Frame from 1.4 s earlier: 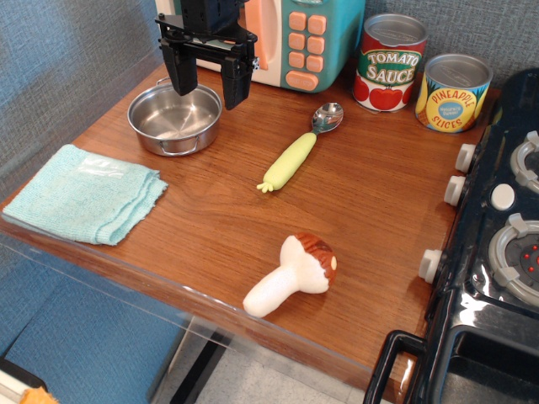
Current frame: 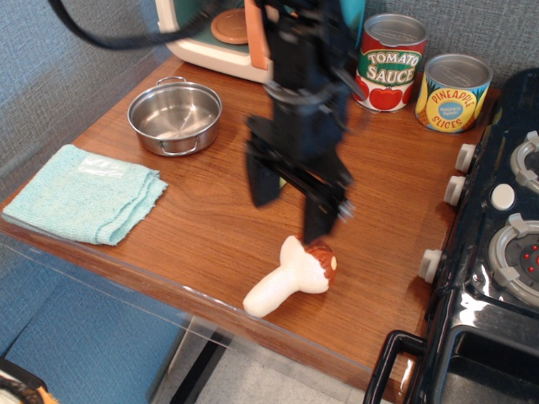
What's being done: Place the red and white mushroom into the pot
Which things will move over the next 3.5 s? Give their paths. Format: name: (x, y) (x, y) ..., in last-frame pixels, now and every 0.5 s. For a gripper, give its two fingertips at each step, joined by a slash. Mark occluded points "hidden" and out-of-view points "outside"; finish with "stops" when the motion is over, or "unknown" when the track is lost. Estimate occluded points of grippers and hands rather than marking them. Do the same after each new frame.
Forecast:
red and white toy mushroom: (294, 274) (293, 273) (288, 268) (248, 194) (186, 72) (180, 94) (176, 108) (175, 109)
black robot gripper: (263, 204)/(314, 242) (287, 237)/(333, 283) (280, 250)/(318, 283) (238, 188)/(272, 209) (173, 76)/(205, 83) (159, 83)/(200, 93) (148, 81)/(193, 94) (153, 76)/(201, 92)

